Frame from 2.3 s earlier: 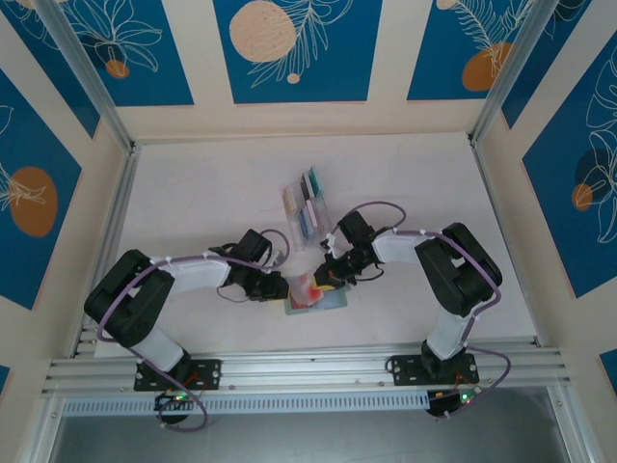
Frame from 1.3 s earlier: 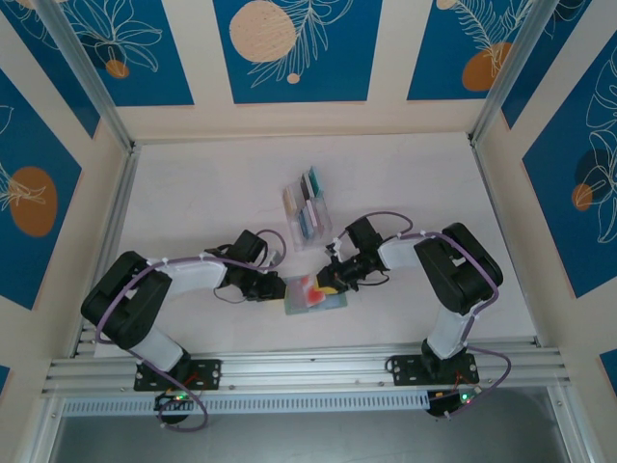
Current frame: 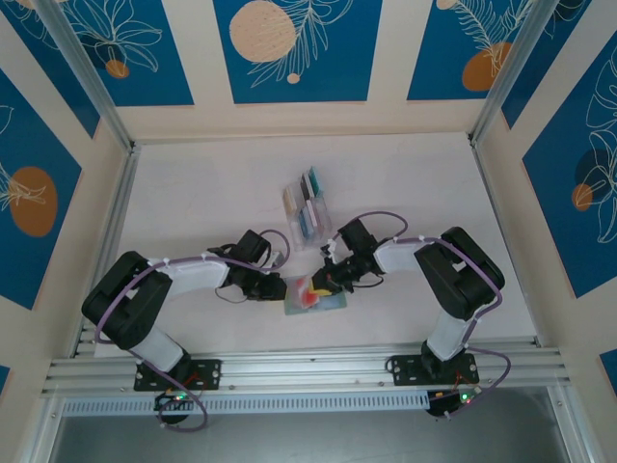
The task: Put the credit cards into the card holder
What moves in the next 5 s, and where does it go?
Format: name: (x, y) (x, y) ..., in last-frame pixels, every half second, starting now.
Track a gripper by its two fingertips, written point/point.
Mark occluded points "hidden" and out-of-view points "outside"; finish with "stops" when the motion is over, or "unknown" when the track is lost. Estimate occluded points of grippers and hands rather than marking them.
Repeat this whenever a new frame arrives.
robot's right gripper: (310, 291)/(310, 291) (308, 292)/(308, 292) (312, 292)/(312, 292) (313, 290)/(313, 290) (308, 291)/(308, 291) (308, 290)/(315, 293) (314, 293)/(317, 294) (305, 295)/(308, 295) (309, 285)/(318, 285) (322, 284)/(331, 283) (325, 285)/(325, 285)

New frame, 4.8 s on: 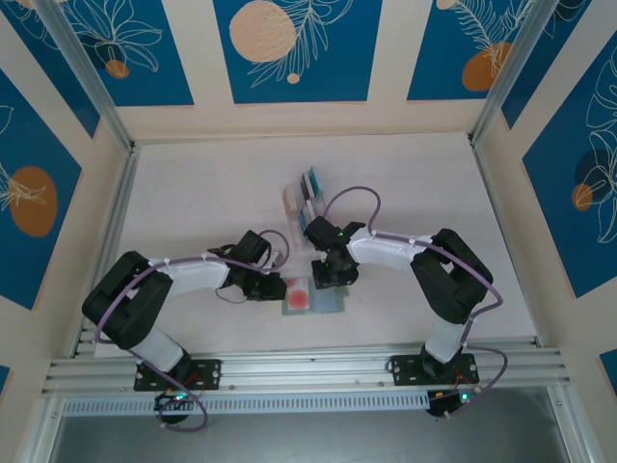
robot's left gripper: (281, 299)/(285, 299) (281, 299)/(285, 299) (281, 299)/(285, 299) (281, 299)/(285, 298) (274, 299)/(279, 298) (260, 262)/(267, 259) (280, 239)/(286, 236) (285, 238)/(290, 235) stops
robot's right gripper: (323, 286)/(329, 285) (327, 284)/(327, 284) (307, 282)/(307, 282) (287, 278)/(295, 279) (300, 274)/(303, 274) (315, 218)/(325, 219) (307, 215)/(318, 216) (304, 215)/(314, 216) (307, 212)/(313, 213) (309, 212)/(312, 212) (312, 211)/(313, 211)

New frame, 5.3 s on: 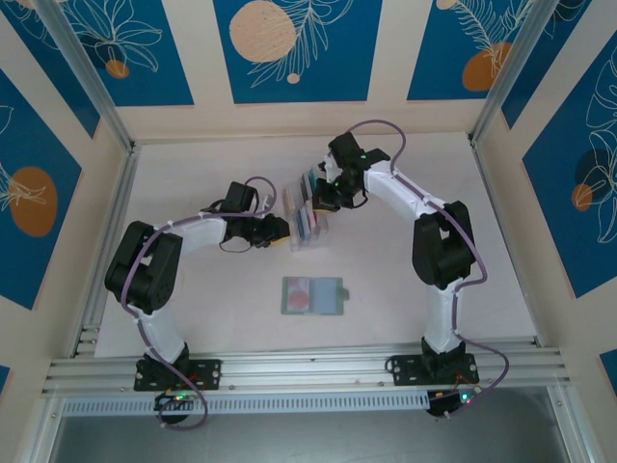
white card with red circles: (312, 215) (317, 228) (322, 241) (326, 262) (321, 286) (317, 290) (312, 292) (308, 293) (304, 295) stops
robot's left gripper: (286, 237)/(291, 235) (283, 236)/(288, 233) (275, 249)/(283, 246) (282, 281)/(292, 281) (280, 289)/(290, 290) (280, 289)/(289, 290) (280, 289)/(290, 290) (281, 290)/(290, 290) (282, 290)/(290, 291) (282, 302)/(291, 302) (284, 303)/(291, 303)
robot's right gripper: (314, 209)/(315, 209) (323, 200)/(323, 200) (329, 206)/(329, 206) (333, 262)/(333, 262) (327, 282)/(327, 282) (323, 286)/(324, 286) (320, 289)/(320, 289) (315, 288)/(315, 288) (313, 292)/(313, 292) stops

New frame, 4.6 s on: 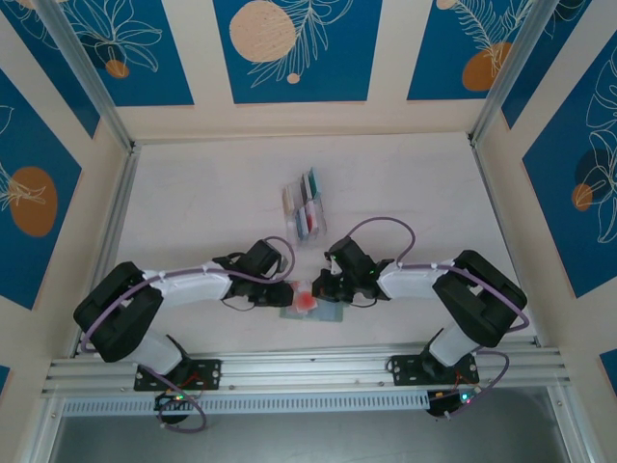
robot's right gripper: (313, 293)/(313, 293) (314, 295)/(314, 295) (314, 298)/(314, 298) (313, 299)/(313, 299) (313, 299)/(313, 299) (309, 298)/(309, 298) (304, 299)/(306, 299) (303, 292)/(315, 293) (325, 284)/(333, 283) (327, 288)/(335, 287) (329, 287)/(329, 287)

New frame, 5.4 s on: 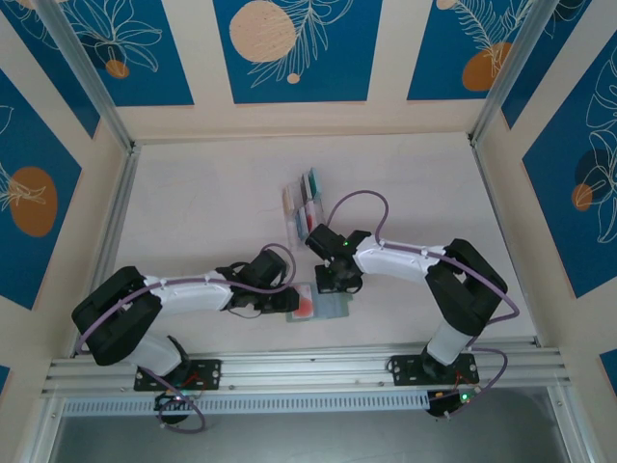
robot's left gripper: (288, 308)/(297, 307) (288, 308)/(297, 307) (287, 308)/(296, 306) (275, 313)/(286, 311) (253, 291)/(267, 287) (279, 237)/(287, 233) (291, 228)/(297, 224) stops
robot's right gripper: (330, 288)/(330, 288) (315, 285)/(315, 285) (297, 289)/(302, 290) (286, 293)/(293, 294) (284, 263)/(296, 263) (315, 213)/(324, 214) (307, 215)/(317, 216) (303, 214)/(311, 215) (305, 212)/(315, 213) stops

